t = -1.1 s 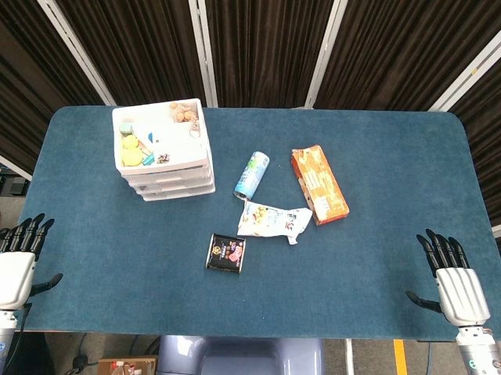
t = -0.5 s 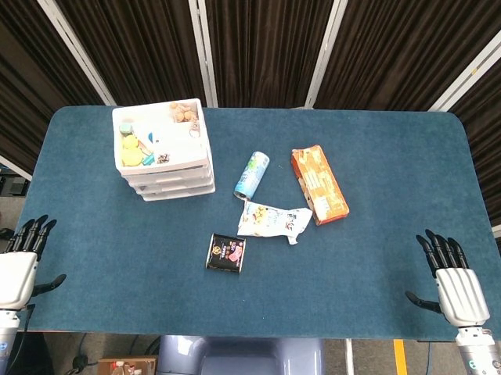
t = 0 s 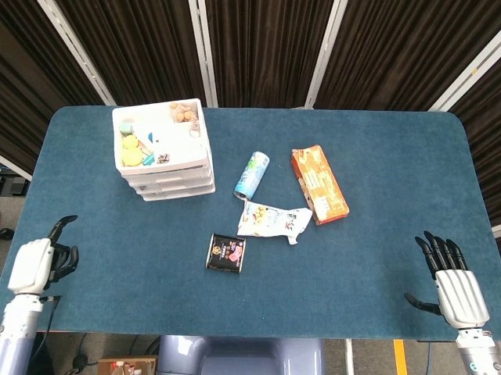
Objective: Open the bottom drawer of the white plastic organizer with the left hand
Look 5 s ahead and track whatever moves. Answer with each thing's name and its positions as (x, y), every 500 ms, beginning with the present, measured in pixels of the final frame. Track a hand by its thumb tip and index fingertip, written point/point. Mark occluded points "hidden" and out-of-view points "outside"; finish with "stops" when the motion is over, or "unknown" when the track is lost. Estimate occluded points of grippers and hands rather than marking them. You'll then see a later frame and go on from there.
clear plastic drawer: (177, 179) (177, 179) (177, 179) (177, 179) (177, 179) (177, 179) (179, 179) (183, 185) (184, 192) stops
left robot hand: (75, 247)/(78, 216) (131, 235)/(132, 210) (171, 224)/(171, 204) (180, 216)/(177, 198) (185, 211)/(181, 194) (192, 208)/(189, 193) (197, 208)/(194, 193) (201, 216)/(199, 201) (195, 229)/(196, 212) (189, 233)/(196, 215) (182, 225)/(189, 208)

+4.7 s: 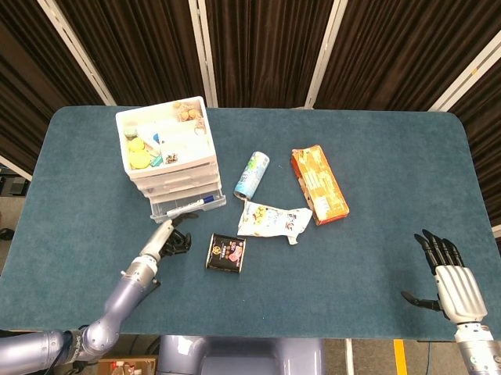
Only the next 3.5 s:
clear plastic drawer: (185, 194) (185, 194) (186, 195) (193, 205) (197, 211) stops
white marker with blue cap: (190, 206) (190, 206) (193, 207) (201, 216) (207, 222) stops
left robot hand: (189, 233)/(198, 215) (177, 220)/(183, 203) (176, 227)/(182, 212) (184, 236)/(191, 222) (190, 245)/(196, 225) (182, 258)/(184, 217) (129, 271)/(129, 216) (72, 277)/(69, 220)

